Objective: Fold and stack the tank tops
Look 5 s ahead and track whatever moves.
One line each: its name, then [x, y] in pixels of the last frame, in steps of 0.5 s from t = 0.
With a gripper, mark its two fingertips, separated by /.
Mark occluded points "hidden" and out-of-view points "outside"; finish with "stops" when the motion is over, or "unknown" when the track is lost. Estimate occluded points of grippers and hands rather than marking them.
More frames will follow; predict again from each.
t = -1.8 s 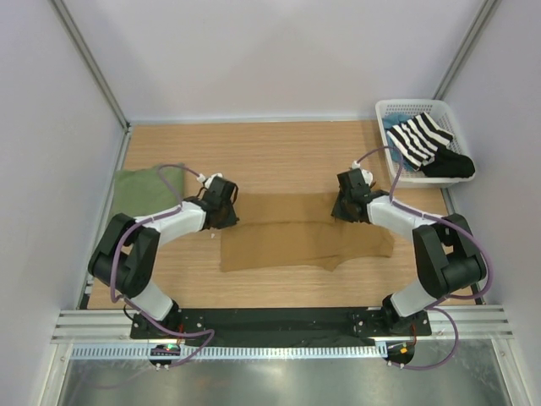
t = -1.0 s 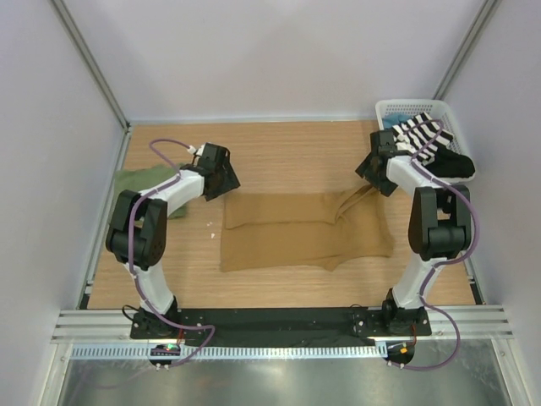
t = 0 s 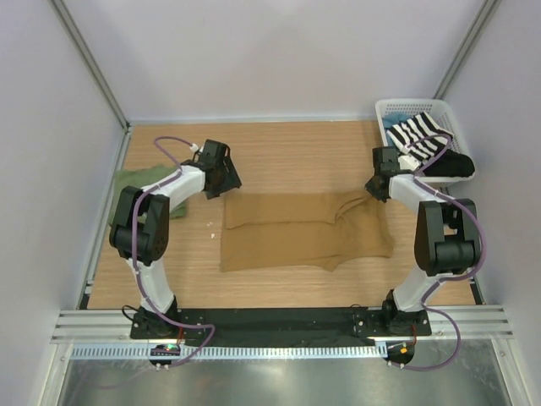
tan tank top: [305, 229] [305, 229] [305, 228] [302, 227] [299, 225] [297, 222] [294, 214] stops
robot's left gripper: [220, 194]/[238, 186] [228, 196]/[235, 193] [228, 194]/[228, 194] [225, 194]/[225, 194] [222, 193]/[222, 193] [220, 192]/[221, 192] [217, 180]/[222, 178] [203, 186]/[220, 177] [197, 241]/[218, 230] [204, 253]/[223, 242] [205, 254]/[220, 245]
robot's right gripper: [375, 193]/[375, 193] [376, 189]/[376, 189] [379, 189]/[379, 189] [382, 191]/[389, 200] [382, 189]/[382, 190] [374, 194]/[374, 194] [368, 181]/[369, 181] [358, 180]/[365, 186] [320, 246]/[335, 248] [316, 252]/[331, 254] [314, 248]/[319, 248]

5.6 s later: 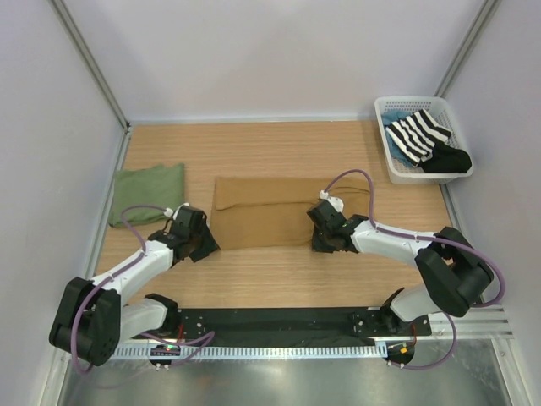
robot's left gripper: [208, 253]/[218, 247] [217, 243]/[217, 243] [220, 244]/[220, 244] [219, 236]/[219, 236] [219, 223]/[219, 223] [218, 216]/[218, 216] [221, 207]/[221, 207] [220, 197]/[221, 196] [215, 193]/[224, 182] [216, 195]/[223, 189] [219, 199]/[223, 196]
robot's right gripper: [315, 248]/[315, 248] [315, 251]/[315, 251] [316, 244]/[316, 244] [319, 231]/[319, 231] [322, 219]/[322, 219] [321, 210]/[321, 210] [320, 203]/[320, 203] [321, 197]/[321, 197] [314, 191]/[323, 193] [319, 196]/[326, 198] [320, 197]/[328, 198]

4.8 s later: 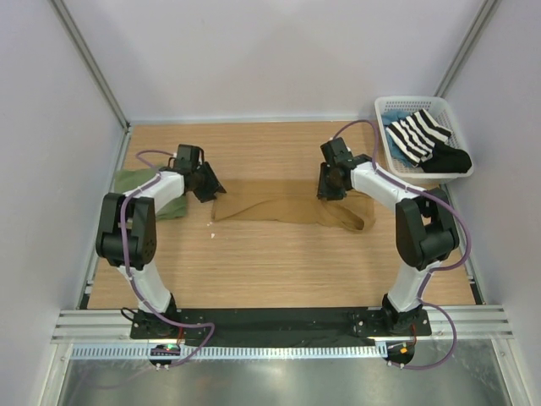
robot's left gripper: [217, 197]/[225, 191] [219, 198]/[220, 197] [219, 188]/[219, 187] [219, 184]/[220, 183] [215, 185]/[220, 182] [223, 199]/[227, 196] [225, 204]/[229, 202] [225, 203]/[229, 201] [216, 191]/[226, 186] [216, 181]/[227, 176] [220, 186]/[224, 184]
robot's right gripper: [320, 197]/[328, 199] [321, 198]/[328, 200] [323, 198]/[330, 199] [338, 204]/[356, 209] [359, 218]/[377, 226] [372, 225]/[372, 225] [376, 207]/[377, 208] [380, 208]/[388, 215] [383, 191]/[401, 206] [360, 213]/[365, 218] [353, 222]/[355, 223]

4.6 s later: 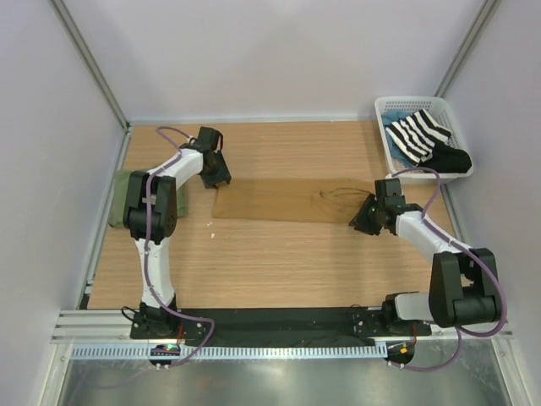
tan tank top: [296, 200] [294, 199] [286, 208] [288, 207] [288, 207] [288, 207] [289, 210] [292, 204] stops
robot's left gripper: [218, 187]/[228, 182] [220, 188]/[220, 188] [226, 240]/[227, 240] [227, 268]/[245, 257] [234, 245]/[254, 236] [249, 245]/[259, 241] [261, 260]/[262, 259] [261, 269]/[272, 266] [260, 271]/[269, 268] [266, 270]/[275, 267] [271, 269]/[274, 268]
robot's right gripper: [351, 224]/[356, 227] [356, 213]/[357, 215] [341, 177]/[342, 178] [318, 153]/[325, 158] [322, 156]/[334, 163] [320, 178]/[328, 183] [319, 176]/[319, 176] [311, 173]/[321, 180] [319, 240]/[330, 243] [314, 262]/[326, 265] [317, 272]/[319, 272]

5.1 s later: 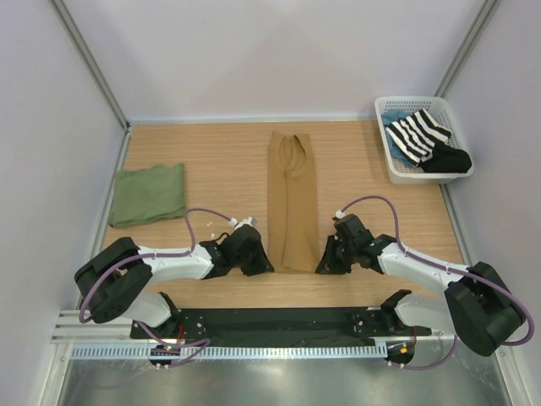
tan tank top: [292, 204] [293, 205] [294, 206] [293, 208] [294, 214] [294, 211] [292, 200] [292, 196] [292, 194] stops
robot's left gripper: [271, 269]/[273, 268] [266, 270]/[274, 267] [271, 268]/[271, 268] [270, 270]/[270, 270] [276, 282]/[276, 281] [270, 261]/[270, 261] [267, 223]/[268, 223] [270, 204]/[270, 204] [269, 195]/[270, 195] [262, 194]/[274, 187] [257, 195]/[272, 189]
robot's right gripper: [317, 271]/[318, 272] [319, 272]/[319, 273] [320, 273]/[321, 273] [321, 269]/[322, 269] [324, 270]/[325, 270] [326, 253]/[326, 253] [318, 219]/[319, 219] [319, 203]/[319, 203] [314, 191]/[315, 191] [306, 190]/[320, 193] [313, 185]/[328, 188]

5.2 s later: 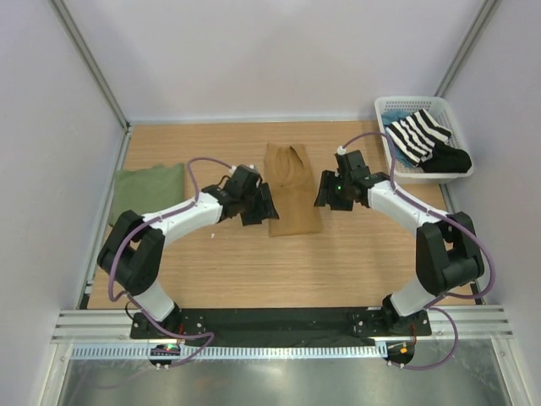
tan tank top: [292, 190] [292, 190] [292, 190] [292, 210] [295, 226] [297, 238] [298, 236] [301, 234] [301, 228] [302, 222] [301, 217]
robot's left gripper: [262, 220]/[277, 216] [269, 234]/[283, 230] [276, 234]/[279, 233] [274, 251]/[275, 251] [281, 262]/[281, 262] [287, 273]/[287, 273] [290, 268]/[290, 268] [284, 248]/[284, 248] [282, 226]/[282, 226] [275, 218]/[275, 218] [266, 205]/[275, 193]
robot's right gripper: [316, 205]/[331, 207] [316, 227]/[326, 229] [316, 232]/[317, 232] [316, 246]/[317, 246] [329, 253]/[329, 253] [333, 249]/[334, 249] [334, 239]/[334, 239] [326, 221]/[326, 221] [325, 202]/[325, 203] [315, 190]/[315, 190] [304, 174]/[311, 176]

